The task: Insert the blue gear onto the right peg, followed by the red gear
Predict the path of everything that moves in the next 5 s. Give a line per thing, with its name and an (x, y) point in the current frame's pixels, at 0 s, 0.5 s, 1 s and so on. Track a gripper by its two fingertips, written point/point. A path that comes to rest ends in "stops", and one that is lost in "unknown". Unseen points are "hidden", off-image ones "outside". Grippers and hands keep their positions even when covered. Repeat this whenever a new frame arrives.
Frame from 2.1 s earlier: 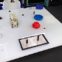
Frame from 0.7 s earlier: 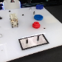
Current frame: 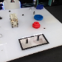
blue gear: (38, 17) (38, 17) (38, 17) (38, 17) (40, 17) (42, 16) (44, 15) (45, 16) (45, 21) (46, 31) (43, 34)
gripper: (34, 7)/(49, 6) (33, 15)/(47, 14) (30, 21)/(42, 20) (31, 21)/(42, 20) (33, 21)/(41, 20) (34, 18)/(43, 17) (36, 17)/(47, 16) (37, 18)/(48, 17) (35, 23)/(48, 22) (36, 34)/(50, 33) (31, 39)/(45, 38)

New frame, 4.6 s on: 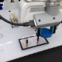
blue gear: (46, 33) (42, 34) (39, 34) (40, 34) (39, 37) (39, 39) (38, 39) stops
gripper: (35, 36)/(50, 34) (28, 40)/(42, 39) (27, 37)/(42, 36) (28, 37)/(43, 35) (27, 42)/(41, 40) (27, 45)/(40, 43) (25, 43)/(45, 40) (25, 37)/(45, 35) (24, 25)/(42, 24) (27, 26)/(43, 24) (28, 31)/(43, 29)

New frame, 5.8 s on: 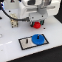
red gear: (37, 25) (39, 24) (40, 25) (42, 29) (42, 35) (42, 36) (42, 33) (41, 35) (41, 33) (41, 32) (41, 33)
gripper: (29, 29)/(38, 28) (31, 26)/(38, 25) (32, 26)/(41, 25) (32, 32)/(42, 31) (32, 39)/(42, 38) (33, 39)/(43, 38) (32, 36)/(42, 35) (31, 38)/(41, 37) (31, 34)/(41, 33) (31, 37)/(40, 36) (31, 36)/(41, 35)

